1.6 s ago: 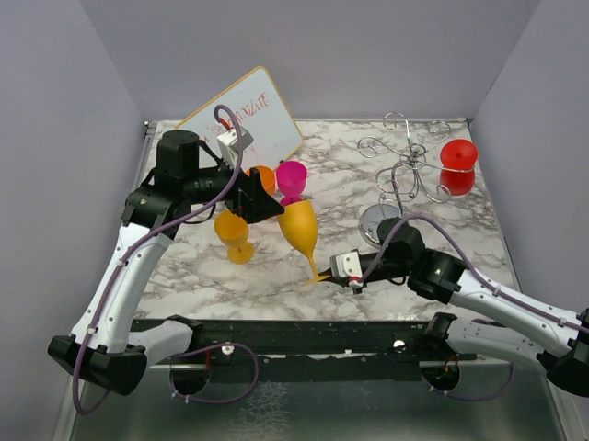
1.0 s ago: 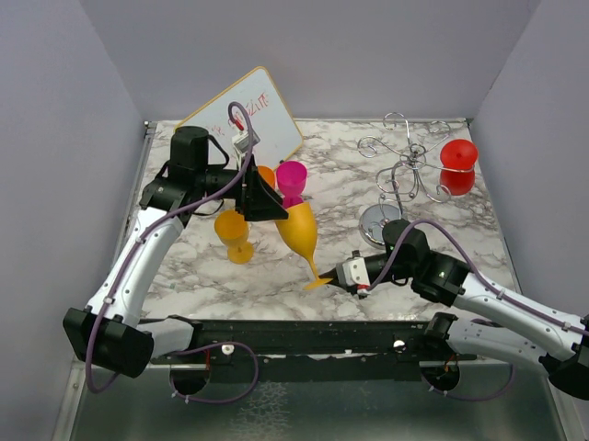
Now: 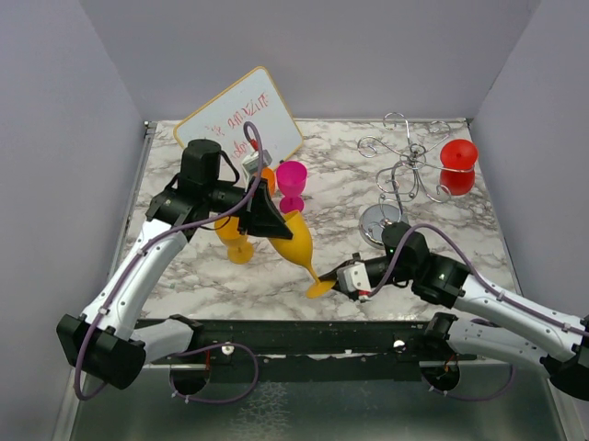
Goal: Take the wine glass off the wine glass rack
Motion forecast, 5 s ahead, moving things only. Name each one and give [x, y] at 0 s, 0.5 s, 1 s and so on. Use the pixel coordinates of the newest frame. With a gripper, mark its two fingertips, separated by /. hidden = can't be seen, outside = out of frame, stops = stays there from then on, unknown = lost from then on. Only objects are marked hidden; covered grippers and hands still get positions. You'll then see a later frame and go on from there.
yellow wine glass: [296, 248] [291, 235] [285, 221] [277, 222] [271, 223] stops
robot's left gripper: [293, 232]/[293, 232] [292, 228]/[292, 228] [286, 216]/[286, 216] [282, 217]/[282, 217] [280, 225]/[280, 225] [284, 219]/[284, 219] [278, 213]/[288, 218] [281, 186]/[305, 196] [328, 183]/[352, 193] [366, 184]/[394, 197] [374, 179]/[405, 195]
robot's right gripper: [319, 286]/[317, 281] [323, 288]/[320, 272] [326, 297]/[323, 271] [328, 303]/[331, 269] [347, 289]/[361, 272] [370, 271]/[394, 271] [391, 254]/[417, 264] [388, 249]/[418, 260] [389, 252]/[419, 264] [391, 252]/[420, 265] [394, 251]/[423, 264]

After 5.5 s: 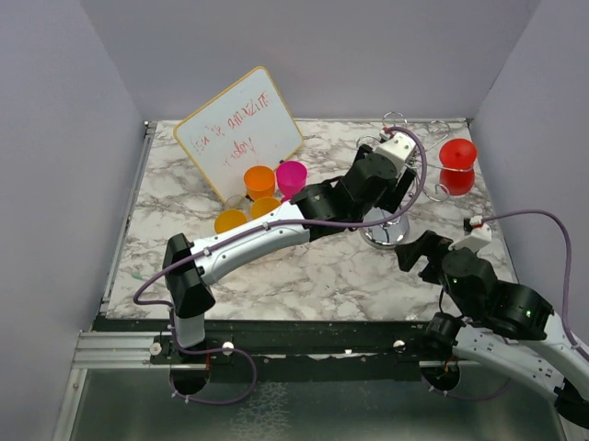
red wine glass: [457, 168] [456, 177] [438, 190] [428, 196] [416, 191] [417, 195] [411, 179] [412, 183] [414, 186] stops
chrome wine glass rack: [400, 180] [398, 178] [395, 178] [393, 177] [391, 174] [390, 170] [397, 154] stops
robot's left gripper: [371, 171]/[396, 185] [360, 163]/[383, 178] [348, 151]/[369, 167] [345, 148]/[365, 164] [343, 143]/[364, 159] [337, 138]/[362, 156] [325, 143]/[355, 162] [310, 152]/[341, 170] [286, 169]/[320, 186] [274, 185]/[307, 200] [275, 187]/[308, 201]
robot's right gripper: [397, 246]/[428, 254] [375, 239]/[407, 234] [376, 249]/[404, 252] [371, 251]/[388, 257] [366, 238]/[378, 247] [363, 227]/[372, 238] [361, 207]/[369, 218] [361, 208]/[370, 220] [371, 226]/[382, 240] [379, 234]/[392, 247] [374, 248]/[388, 263]

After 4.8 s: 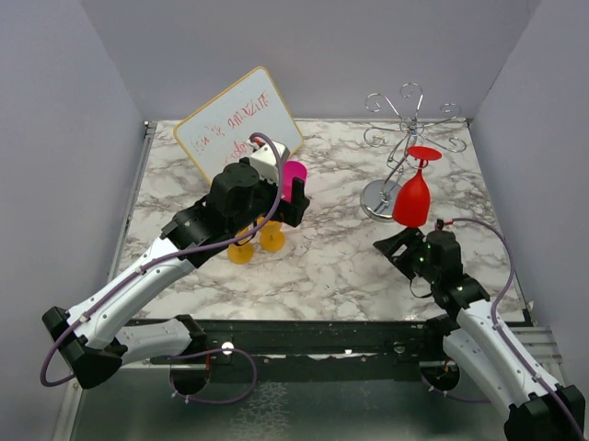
red wine glass: [414, 191] [407, 183] [402, 178] [404, 179] [408, 178] [406, 183] [407, 184] [424, 177] [423, 181] [413, 181] [403, 175]
robot's left gripper: [275, 186]/[308, 201] [275, 187]/[309, 201] [275, 190]/[308, 204] [274, 194]/[307, 207] [273, 195]/[306, 208] [271, 195]/[304, 209] stops
robot's right gripper: [376, 243]/[390, 257] [371, 254]/[386, 270] [380, 238]/[397, 249] [408, 175]/[436, 185] [406, 160]/[436, 173] [419, 150]/[435, 163] [423, 150]/[433, 159] [430, 152]/[432, 154] [433, 156]/[433, 156] [426, 161]/[426, 161] [417, 156]/[417, 156]

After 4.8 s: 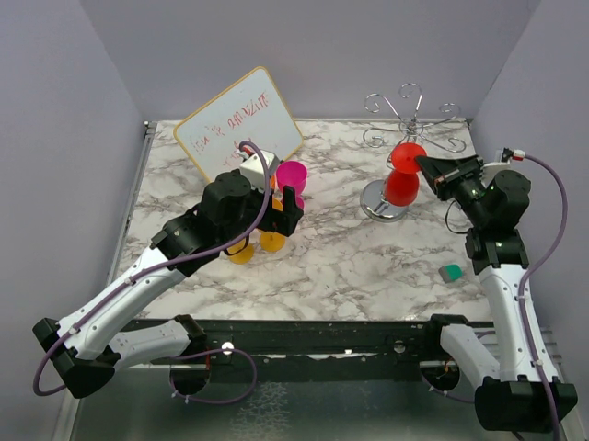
red wine glass: [403, 177] [404, 172] [413, 161] [433, 164] [457, 176] [432, 189] [382, 214] [344, 230] [334, 228] [329, 223] [333, 215]
robot's left gripper: [269, 198]/[302, 211] [267, 198]/[301, 211] [267, 198]/[300, 211] [267, 199]/[300, 211] [272, 203]/[304, 217] [271, 205]/[303, 218] [308, 203]/[330, 224] [329, 224]/[342, 238] [331, 239]/[331, 239] [329, 240]/[329, 240] [322, 230]/[333, 247]
robot's right gripper: [417, 158]/[417, 158] [419, 153]/[419, 153] [431, 141]/[431, 141] [448, 144]/[448, 145] [466, 160]/[466, 160] [423, 186]/[423, 186] [386, 213]/[386, 213] [341, 233]/[341, 233] [339, 234]/[340, 232] [333, 256]/[333, 253] [332, 249]/[332, 249]

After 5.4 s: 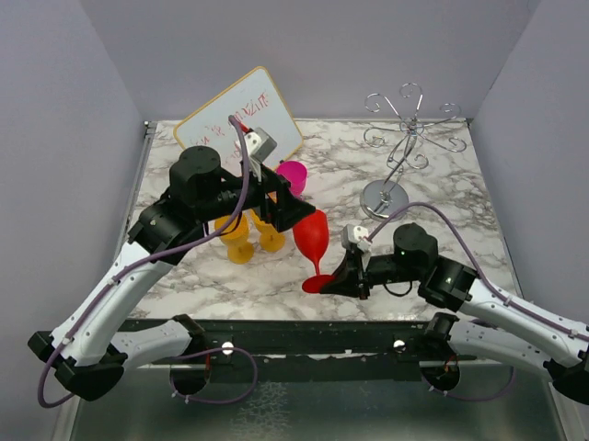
red wine glass: [313, 246] [315, 242] [314, 244] [308, 239] [302, 217] stops
robot's left gripper: [291, 184]/[314, 207] [299, 201]/[312, 222] [312, 223]/[312, 228] [310, 230]/[310, 230] [320, 220]/[320, 220] [319, 214]/[319, 214] [317, 219]/[318, 219] [307, 208]/[330, 222] [261, 159]/[295, 170] [181, 160]/[218, 158] unknown
robot's right gripper: [320, 287]/[320, 286] [325, 285]/[325, 284] [326, 283]/[326, 282] [330, 286]/[329, 265] [339, 268]/[354, 237] [370, 230]/[401, 216] [391, 207]/[429, 204] [401, 157]/[447, 154] [428, 103]/[472, 105] [451, 127]/[489, 138] unknown

